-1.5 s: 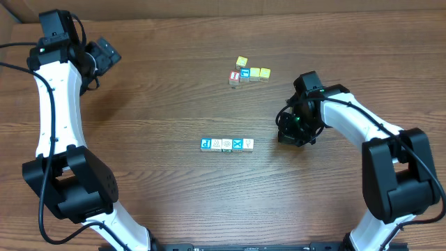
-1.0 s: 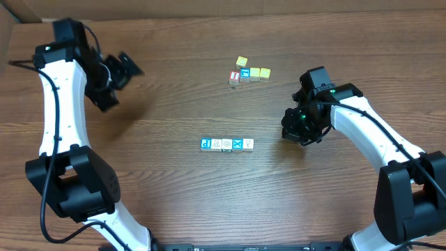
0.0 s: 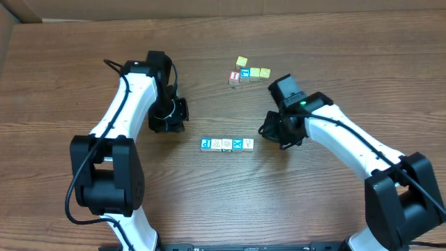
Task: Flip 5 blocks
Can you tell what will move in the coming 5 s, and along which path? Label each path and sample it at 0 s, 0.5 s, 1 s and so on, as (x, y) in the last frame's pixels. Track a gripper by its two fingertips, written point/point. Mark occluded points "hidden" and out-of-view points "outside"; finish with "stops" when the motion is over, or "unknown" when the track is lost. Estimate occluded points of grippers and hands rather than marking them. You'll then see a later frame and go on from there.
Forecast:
blue P block: (206, 145) (206, 145) (206, 145) (206, 145) (206, 145) (206, 145) (205, 145) (204, 145) (204, 142) (204, 138) (204, 134)
white block with ice cream drawing: (248, 145) (248, 145) (248, 145) (248, 145) (248, 145) (247, 145) (247, 145) (247, 145) (246, 144) (246, 146) (241, 151)
robot's left gripper: (182, 131)/(182, 131) (186, 137)/(186, 137) (181, 121)/(181, 121) (191, 143)/(191, 143) (195, 145)/(195, 145) (195, 144)/(195, 144) (195, 144)/(195, 144) (196, 144)/(196, 144) (197, 141)/(197, 141) (197, 137)/(197, 137) (196, 130)/(196, 130)
robot's right gripper: (272, 137)/(272, 137) (271, 139)/(271, 139) (271, 140)/(271, 140) (268, 140)/(268, 140) (267, 140)/(267, 140) (255, 146)/(255, 146) (256, 146)/(256, 146) (254, 146)/(254, 146) (254, 146)/(254, 146) (253, 148)/(253, 148) (247, 156)/(247, 156)

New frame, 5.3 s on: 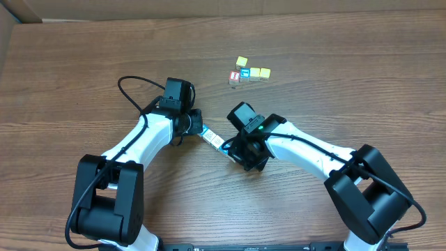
white block with round drawing: (217, 143) (215, 144) (213, 144) (213, 145) (211, 146) (209, 147) stops
blue X block: (225, 149) (221, 151) (217, 153) (217, 154) (214, 156) (210, 157) stops
white block with ice cream drawing: (233, 155) (228, 159) (222, 162) (222, 164) (218, 166) (213, 168) stops
robot's left gripper: (193, 126)/(193, 126) (194, 121)/(195, 121) (197, 121)/(197, 121) (198, 121)/(198, 121) (201, 121)/(201, 121) (203, 121)/(203, 121) (204, 121)/(204, 121) (204, 123)/(204, 123) (201, 123)/(204, 123) (197, 120)/(204, 119) (194, 115)/(207, 114)
robot's right gripper: (238, 161)/(238, 161) (227, 170)/(227, 170) (225, 170)/(225, 170) (226, 171)/(226, 171) (220, 175)/(220, 175) (213, 177)/(213, 177) (211, 177)/(215, 181) (212, 179)/(214, 182) (215, 181)/(215, 181) stops

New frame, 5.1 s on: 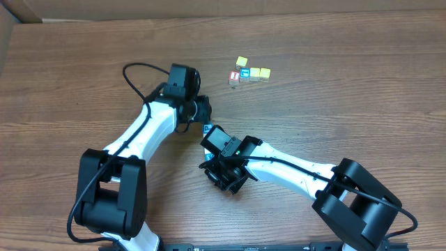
robot's left gripper: (194, 112)/(208, 110) (161, 95)/(169, 91) (152, 122)/(152, 122) (151, 105)/(161, 101) (137, 105)/(169, 93) stops
robot's right gripper: (214, 184)/(215, 185) (229, 156)/(229, 156) (263, 129)/(263, 129) (301, 110)/(325, 115) (315, 105)/(348, 115) (315, 105)/(348, 115) (328, 88)/(364, 99) (389, 88)/(436, 104) (438, 170)/outside (422, 148)/outside (352, 137)/(397, 129)

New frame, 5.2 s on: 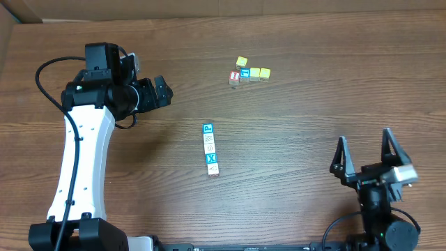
robot's left gripper: (136, 105)/(168, 93) (136, 105)/(168, 94) (136, 105)/(168, 93) (136, 105)/(168, 93) (133, 103)/(165, 92) (91, 109)/(136, 101) (65, 183)/(123, 186) (82, 200)/(135, 202) (63, 160)/(124, 169) (108, 136)/(153, 141) (126, 141)/(163, 140)
robot's right gripper: (343, 137)/(384, 129) (327, 143)/(365, 138) stops

